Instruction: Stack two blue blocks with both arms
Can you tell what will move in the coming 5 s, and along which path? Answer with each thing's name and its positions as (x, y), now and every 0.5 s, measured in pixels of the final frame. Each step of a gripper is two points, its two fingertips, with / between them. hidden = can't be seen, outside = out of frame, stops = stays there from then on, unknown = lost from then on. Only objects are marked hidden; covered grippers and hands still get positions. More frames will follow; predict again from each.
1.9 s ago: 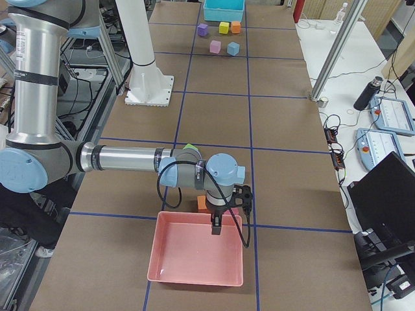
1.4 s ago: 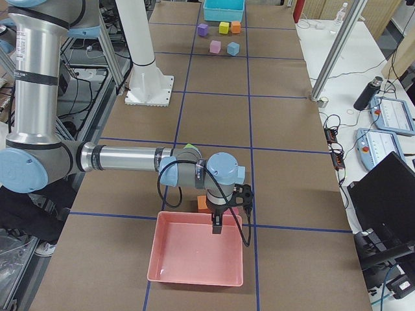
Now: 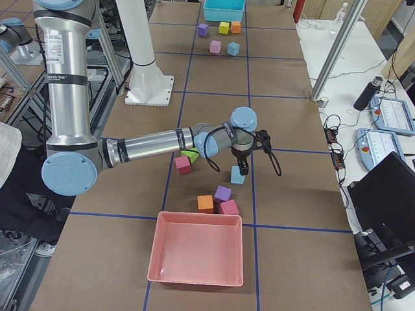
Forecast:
light blue block: (237, 175) (237, 175) (237, 175) (237, 176) (236, 162) (235, 130) (233, 98) (229, 95) (225, 92) stops
robot's right gripper: (238, 154)/(242, 172) (240, 159)/(244, 176) (241, 166)/(244, 182) (238, 171)/(241, 187) (240, 168)/(242, 178) (244, 131)/(246, 140) (235, 97)/(234, 105) (227, 85)/(226, 91) (225, 86)/(224, 92) stops

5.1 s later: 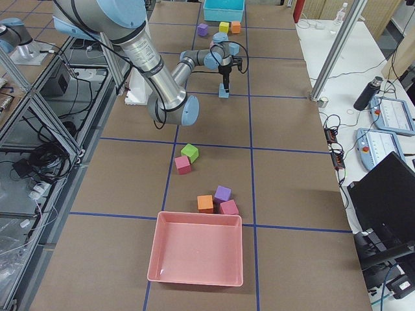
robot's left gripper: outside outside outside outside (253, 11)/(246, 16) (248, 32)/(240, 37) (242, 38)/(236, 44) (239, 40)/(234, 46) (236, 43)/(231, 49) (235, 45)/(229, 51) (234, 49)/(229, 54)
robot's right gripper: (227, 84)/(227, 93) (236, 74)/(236, 84) (253, 93)/(256, 105) (264, 130)/(270, 145) (249, 172)/(254, 192) (227, 197)/(231, 219) (226, 200)/(229, 222) stops

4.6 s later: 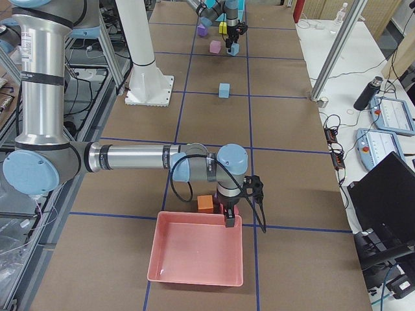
light blue block: (233, 49) (234, 50) (235, 51) (233, 55) (226, 68) (225, 78) (225, 80) stops
robot's left gripper: (234, 46)/(229, 52) (233, 50)/(229, 54) (235, 49)/(231, 53) (234, 54)/(232, 59) (226, 69)/(224, 74) (225, 77)/(224, 83) (225, 78)/(224, 84) (225, 79)/(224, 85) stops
robot's right gripper: (225, 201)/(228, 223) (225, 201)/(228, 224) (225, 201)/(228, 224) (225, 207)/(228, 230) (225, 212)/(228, 234) stops

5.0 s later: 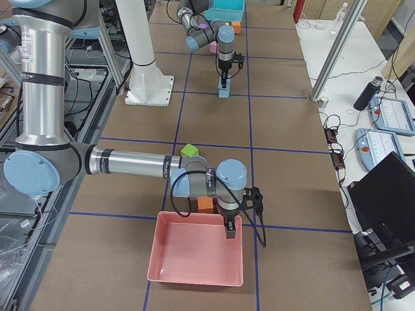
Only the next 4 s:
robot's left gripper: (224, 81)/(223, 88) (227, 79)/(225, 88) (227, 69)/(224, 77) (230, 40)/(225, 48) (244, 10)/(237, 16) outside/(234, 1) outside/(226, 3) outside outside

